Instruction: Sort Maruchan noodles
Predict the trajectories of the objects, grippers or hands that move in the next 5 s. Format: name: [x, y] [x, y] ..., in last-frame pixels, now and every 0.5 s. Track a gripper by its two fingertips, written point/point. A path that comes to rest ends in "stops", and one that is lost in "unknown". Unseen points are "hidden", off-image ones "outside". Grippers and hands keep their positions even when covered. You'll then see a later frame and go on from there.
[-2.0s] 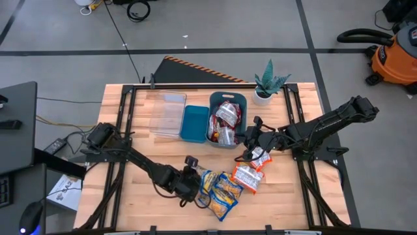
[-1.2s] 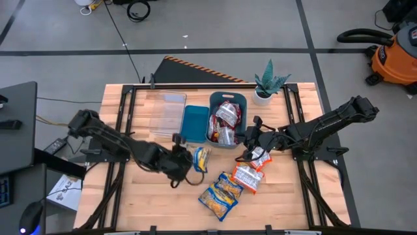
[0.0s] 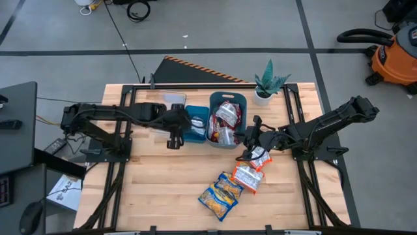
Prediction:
blue noodle packet: [228, 187] [228, 187] [228, 187] [229, 186] [231, 186] [231, 186] [230, 184] [218, 177] [205, 147] [198, 117] [197, 107]
robot's left gripper: [187, 128]/[187, 131] [205, 166]/[204, 169] [215, 183]/[210, 190] [220, 185]/[214, 190] [220, 182]/[216, 186] [221, 183]/[217, 187] [220, 182]/[219, 183] [217, 170]/[217, 170] [203, 139]/[203, 139] [195, 98]/[196, 98] [195, 98]/[195, 98]

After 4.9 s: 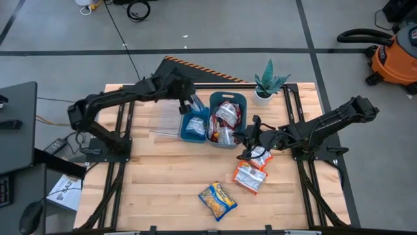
blue noodle packet: [197, 104] [199, 117] [198, 121] stops
robot's left gripper: [194, 94]/[194, 94] [199, 111]/[199, 111] [203, 116]/[203, 116] [207, 117]/[207, 118] [199, 114]/[200, 119] [193, 105]/[195, 110] [197, 119]/[198, 124] [201, 132]/[201, 137] [204, 180]/[201, 186] [202, 190]/[197, 199] [203, 190]/[199, 199]

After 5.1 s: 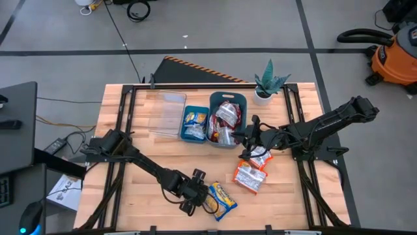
blue noodle packet: [218, 201] [213, 194] [203, 175] [195, 143] [195, 133] [194, 122] [195, 120] [198, 117] [198, 111] [202, 107] [202, 107]
robot's left gripper: [204, 189]/[200, 198] [202, 191]/[202, 192] [200, 166]/[200, 166] [195, 130]/[195, 130] [198, 94]/[198, 94] [186, 106]/[186, 106] [189, 122]/[189, 122] [200, 123]/[200, 123] [203, 99]/[203, 99] [203, 93]/[203, 94] [200, 92]/[200, 92]

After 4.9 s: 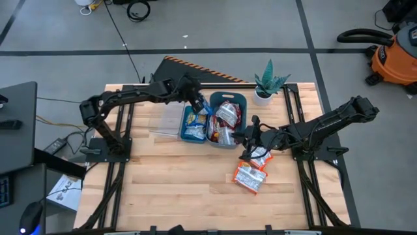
blue noodle packet: [202, 107] [200, 106] [204, 116] [200, 115] [200, 116] [199, 117] [198, 118] [196, 119] [194, 116] stops
robot's left gripper: [200, 94]/[200, 94] [201, 93]/[201, 94] [204, 107]/[204, 108] [203, 105]/[203, 105] [199, 104]/[199, 104] [187, 110]/[187, 111] [192, 110]/[192, 111] [201, 104]/[201, 105] [193, 94]/[195, 99] [195, 100]/[196, 107] [187, 108]/[189, 114]

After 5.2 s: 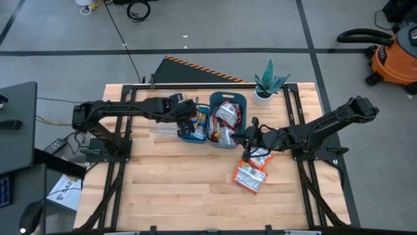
blue noodle packet: [194, 114] [194, 114] [196, 106] [195, 100] [195, 107] [198, 111] [200, 114] [202, 116] stops
robot's left gripper: [187, 111]/[189, 118] [187, 112]/[188, 114] [193, 101]/[193, 102] [195, 92]/[195, 93] [195, 97]/[196, 98] [198, 108]/[198, 108] [200, 108]/[200, 108] [203, 114]/[204, 115] [198, 118]/[198, 119] [194, 111]/[196, 113] [195, 111]/[196, 114]

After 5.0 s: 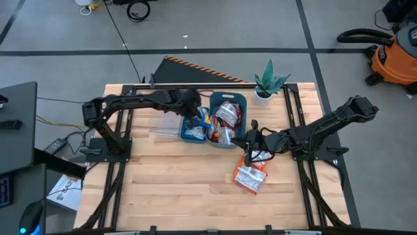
orange noodle packet: [250, 178] [250, 178] [250, 178] [250, 178] [250, 178] [251, 178] [252, 178] [248, 176] [227, 168] [213, 157] [210, 151]
robot's left gripper: [195, 111]/[196, 114] [192, 114]/[193, 117] [195, 113]/[196, 116] [199, 111]/[200, 115] [201, 142]/[200, 146] [192, 145]/[192, 148] [186, 147]/[186, 151] [186, 147]/[186, 151] [192, 150]/[193, 154] [201, 154]/[202, 164] [201, 146]/[205, 158]
robot's right gripper: [230, 141]/[231, 139] [230, 141]/[231, 139] [230, 142]/[231, 140] [231, 148]/[231, 146] [235, 170]/[235, 169] [231, 184]/[231, 179] [235, 182]/[234, 176] [235, 180]/[235, 179] [218, 165]/[218, 164] [206, 145]/[206, 145] [203, 144]/[203, 144]

